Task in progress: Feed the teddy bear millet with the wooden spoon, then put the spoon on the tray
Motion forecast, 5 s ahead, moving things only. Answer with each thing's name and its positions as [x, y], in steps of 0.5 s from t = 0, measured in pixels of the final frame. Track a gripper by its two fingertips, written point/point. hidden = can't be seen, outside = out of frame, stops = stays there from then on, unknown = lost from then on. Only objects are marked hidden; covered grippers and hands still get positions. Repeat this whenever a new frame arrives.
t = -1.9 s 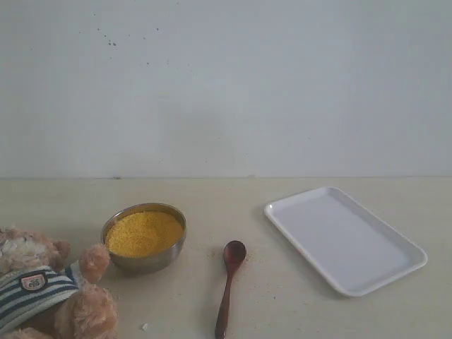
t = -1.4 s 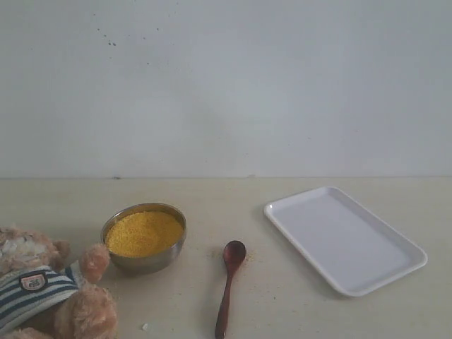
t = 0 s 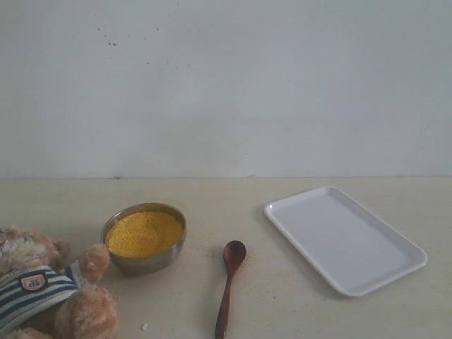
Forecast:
teddy bear in striped shirt: [47, 293] [47, 293] [48, 292] [47, 285] [54, 275] [34, 255] [25, 239] [25, 227] stops
robot's left gripper: outside outside/[20, 309] outside/[28, 288] [31, 334]/[67, 284] [51, 302]/[61, 286] [49, 280]/[57, 265] [20, 256]/[27, 239] stops
robot's right gripper: outside outside outside outside outside outside outside outside outside [411, 234]/[411, 234] [401, 271]/[401, 271]

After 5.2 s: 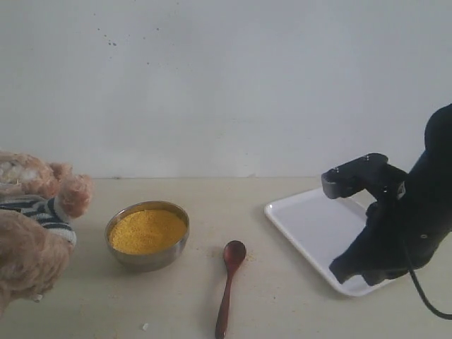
dark wooden spoon: [229, 284] [229, 284] [229, 284] [229, 284] [229, 284] [225, 286] [225, 284] [269, 265] [329, 240] [327, 256] [303, 229]
robot's left gripper: [22, 256]/[28, 238] [22, 256]/[28, 238] [21, 256]/[28, 238] [21, 256]/[28, 238] [21, 256]/[28, 238] [21, 256]/[28, 238] [23, 254]/[29, 237] [23, 254]/[29, 237] [23, 253]/[30, 236] [23, 253]/[30, 237] [15, 264]/[24, 247]
robot's right gripper: [367, 280]/[368, 280] [263, 294]/[263, 293] [207, 289]/[211, 288] [191, 305]/[224, 288] [201, 318]/[232, 299] [225, 316]/[235, 310] [231, 315]/[241, 311] [263, 290]/[273, 284] [347, 259]/[357, 255] [340, 282]/[350, 280] [320, 262]/[330, 258]

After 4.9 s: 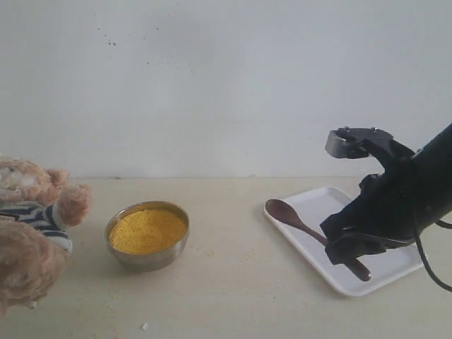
teddy bear in striped shirt: [25, 232] [23, 236] [24, 239] [26, 246] [28, 252] [30, 259] [31, 261] [40, 273] [60, 299] stops
dark wooden spoon: [313, 234] [263, 205] [208, 172] [196, 195] [185, 218] [174, 241] [184, 229] [184, 221] [168, 219] [107, 216] [101, 215]
robot's left gripper: [17, 261]/[25, 245] [14, 265]/[23, 248] [11, 267]/[21, 252] [6, 293]/[18, 278] [22, 293]/[32, 278] [22, 293]/[32, 277] [23, 292]/[32, 277] [37, 287]/[43, 269] outside/[65, 331] stops
robot's right gripper: [325, 258]/[335, 255] [289, 234]/[296, 225] [231, 183]/[233, 171] [195, 218]/[195, 206] [196, 244]/[197, 232] [189, 255]/[193, 243] [194, 249]/[199, 238] [211, 232]/[218, 224] [194, 235]/[200, 224] [131, 228]/[134, 214] [134, 219]/[135, 205]

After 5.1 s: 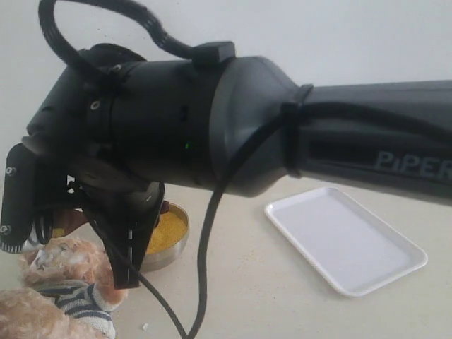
teddy bear in striped shirt: [60, 299] [60, 299] [60, 298] [60, 298] [59, 296] [58, 292] stops
dark wooden spoon: [102, 215] [98, 217] [95, 219] hidden hidden [222, 189] [199, 208] [182, 212] [171, 218] [177, 227] [185, 227]
robot's left gripper: outside/[65, 331] outside/[64, 330] outside/[64, 330] outside/[64, 330] outside/[64, 328] outside/[63, 322] stops
robot's right gripper: [136, 222]/[136, 208] [135, 229]/[135, 214] [118, 220]/[116, 205] [128, 200]/[126, 185] [206, 215]/[211, 204] [235, 176]/[237, 167] [229, 214]/[230, 204] [211, 220]/[211, 210] [204, 220]/[203, 210] [203, 232]/[203, 222] [209, 236]/[211, 225]

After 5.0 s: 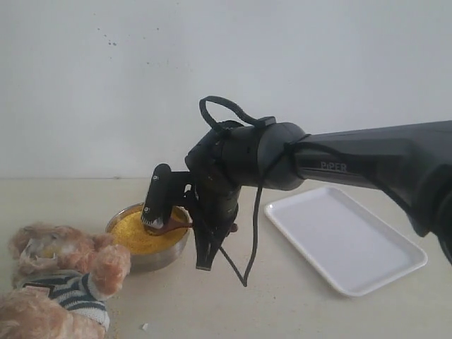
teddy bear in striped shirt: [58, 290] [58, 290] [59, 292] [67, 311] [69, 315] stops
dark wooden spoon: [186, 226] [175, 230] [176, 212] [191, 224] [140, 235] [93, 240] [96, 243] [101, 237] hidden hidden hidden
robot's left gripper: outside/[60, 320] outside/[60, 320] outside/[60, 320] outside outside outside outside outside outside outside outside
robot's right gripper: [209, 236]/[211, 225] [199, 243]/[201, 232] [201, 223]/[206, 213] [218, 235]/[224, 227] [175, 247]/[181, 237] [133, 253]/[137, 239] [126, 258]/[129, 243] [135, 243]/[137, 227] [134, 248]/[135, 232] [132, 232]/[131, 216] [141, 269]/[139, 253]

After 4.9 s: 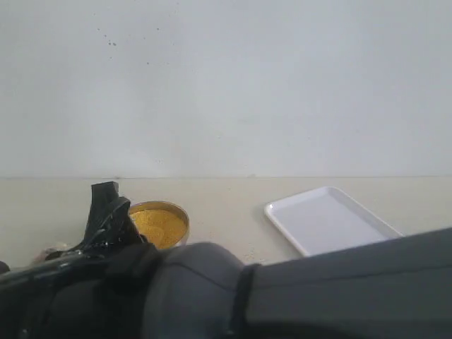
teddy bear in striped shirt: [69, 316] hidden hidden [56, 286] [51, 281] [40, 255] [37, 242] [37, 242] [37, 242] [41, 250] [52, 277]
dark wooden spoon: hidden [120, 255] [195, 240] [232, 225] [191, 209] [172, 212] [172, 224] [176, 227] [180, 224] [184, 223] [194, 222]
robot's left gripper: outside outside outside [55, 325]/[60, 303] [58, 306]/[61, 284] [48, 272]/[51, 251] [46, 266]/[48, 246] [45, 266]/[48, 246] [45, 266]/[48, 246] [47, 271]/[50, 252] [52, 308]/[57, 287]
robot's right gripper: [137, 271]/[135, 256] [127, 251]/[128, 235] [211, 238]/[217, 226] [247, 240]/[252, 230] [202, 193]/[205, 182] [200, 221]/[202, 210] [181, 251]/[184, 241] [196, 238]/[199, 228] [199, 235]/[202, 224] [204, 235]/[207, 225] [207, 236]/[212, 227]

